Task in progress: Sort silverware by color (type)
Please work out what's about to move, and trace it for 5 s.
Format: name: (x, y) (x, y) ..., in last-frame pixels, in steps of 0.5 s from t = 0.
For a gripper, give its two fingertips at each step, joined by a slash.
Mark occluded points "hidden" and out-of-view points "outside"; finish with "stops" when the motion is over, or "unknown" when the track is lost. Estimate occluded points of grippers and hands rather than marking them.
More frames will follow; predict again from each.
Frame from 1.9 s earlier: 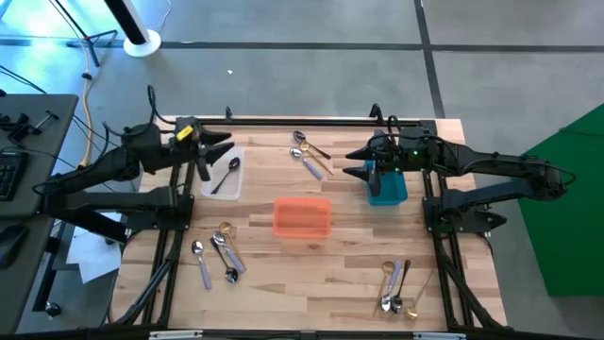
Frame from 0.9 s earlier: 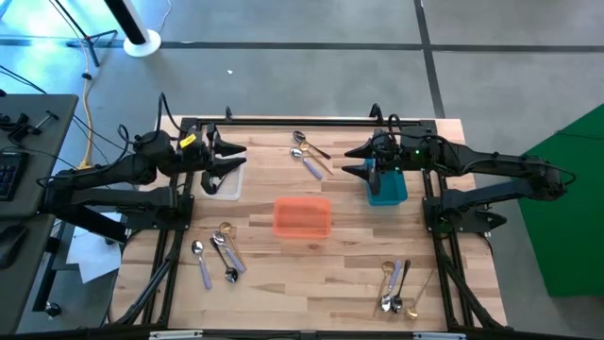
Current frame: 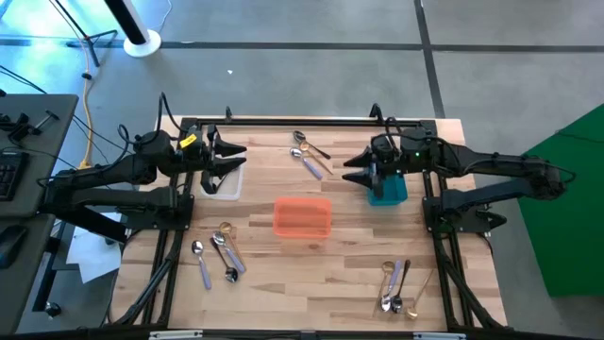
robot's right gripper: (343, 179)/(343, 168) (367, 234)/(369, 226) (378, 262)/(386, 260) (396, 307)/(408, 304) (397, 296)/(410, 293) (402, 292)/(411, 290) (398, 290)/(407, 289) (399, 289)/(406, 287) (403, 287)/(404, 287) stops

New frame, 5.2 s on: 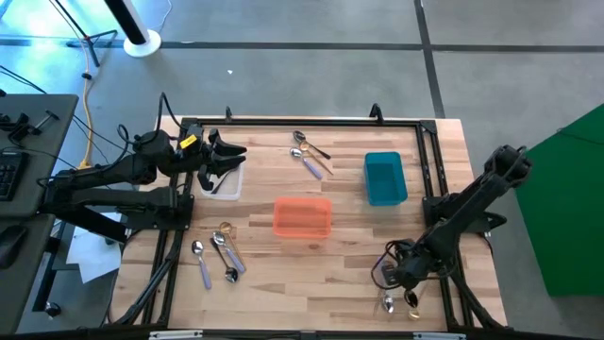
black spoon: (405, 284) (380, 273) (356, 261) (334, 238) (321, 199) (317, 179) (314, 176) (310, 176) (306, 176) (301, 178) (301, 178)
robot's left gripper: (247, 150)/(246, 157) (247, 150)/(246, 157) (247, 150)/(246, 157) (247, 150)/(246, 157) (262, 157)/(260, 164) (267, 155)/(265, 163) (281, 164)/(279, 173) (281, 164)/(280, 173) (293, 160)/(292, 170) (307, 164)/(306, 174) (308, 166)/(307, 172)
robot's right gripper: (407, 281)/(407, 281) (391, 271)/(391, 271) (356, 261)/(356, 261) (332, 236)/(332, 236) (316, 195)/(316, 195) (315, 176)/(315, 176) (315, 176)/(315, 176) (315, 176)/(315, 176) (305, 178)/(305, 178) (300, 180)/(300, 180) (300, 180)/(300, 180)

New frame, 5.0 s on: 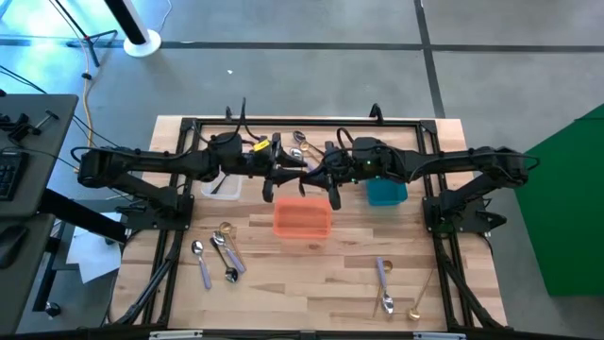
black spoon: (301, 178) (301, 177) (302, 176) (297, 167) (284, 167) (271, 170) (268, 170) (253, 153) (225, 158) (218, 169) (219, 176)
robot's left gripper: (308, 166)/(307, 172) (308, 169)/(308, 169) (308, 168)/(308, 169) (303, 159)/(303, 159) (280, 160)/(280, 160) (271, 162)/(271, 162) (271, 162)/(271, 162) (260, 146)/(260, 146) (225, 145)/(225, 145) (223, 157)/(223, 157) (226, 168)/(226, 168)
robot's right gripper: (300, 180)/(300, 180) (300, 180)/(300, 180) (301, 183)/(301, 179) (303, 181)/(303, 172) (312, 166)/(313, 157) stops

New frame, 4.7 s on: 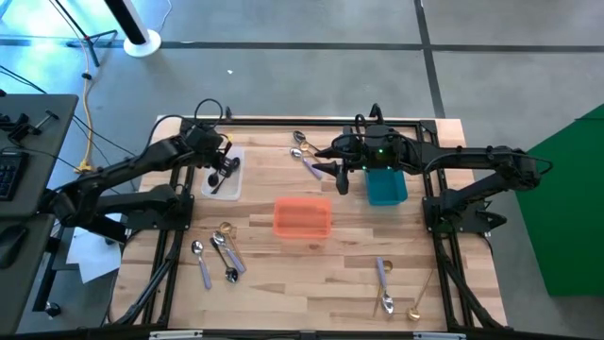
black spoon: (219, 170) (219, 180) stops
robot's left gripper: (224, 159)/(224, 159) (226, 169)/(226, 170) (226, 176)/(226, 176) (225, 176)/(227, 177) (224, 174)/(229, 177) (224, 165)/(230, 170) (240, 137)/(245, 143) (248, 137)/(248, 145) (256, 148)/(256, 158) stops

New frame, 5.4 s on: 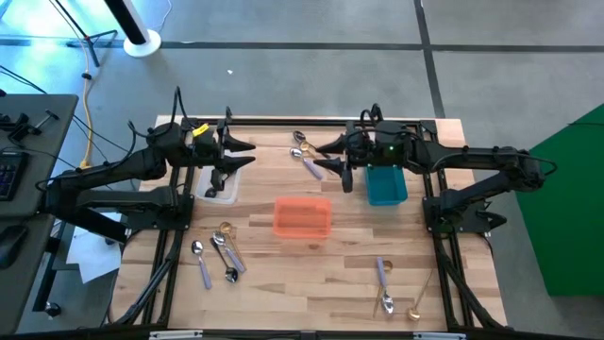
robot's left gripper: (256, 148)/(256, 158) (256, 148)/(256, 158) (256, 148)/(256, 158) (256, 148)/(256, 158) (252, 165)/(251, 175) (234, 218)/(230, 228) (224, 248)/(219, 256) (221, 257)/(216, 265) (225, 252)/(219, 259) (222, 254)/(220, 257) (222, 258)/(222, 258)
robot's right gripper: (314, 161)/(315, 151) (317, 165)/(317, 156) (327, 161)/(327, 151) (326, 162)/(327, 152) (326, 162)/(327, 152) (326, 160)/(327, 150) (327, 163)/(328, 153) stops

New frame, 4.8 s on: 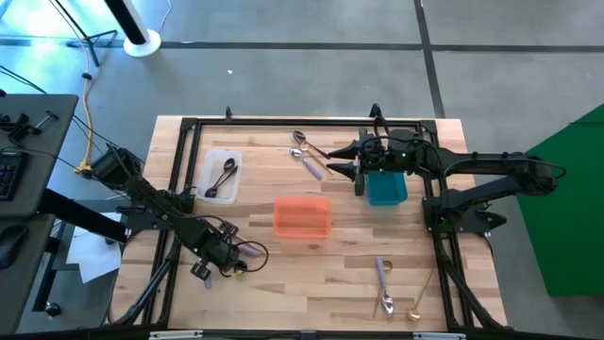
black spoon: (227, 259) (225, 263) (231, 257) (257, 214) (270, 191) (282, 168) (287, 159) stops
robot's left gripper: (221, 257)/(221, 257) (221, 264)/(221, 264) (224, 265)/(224, 265) (264, 201)/(264, 201) (286, 168)/(286, 168) stops

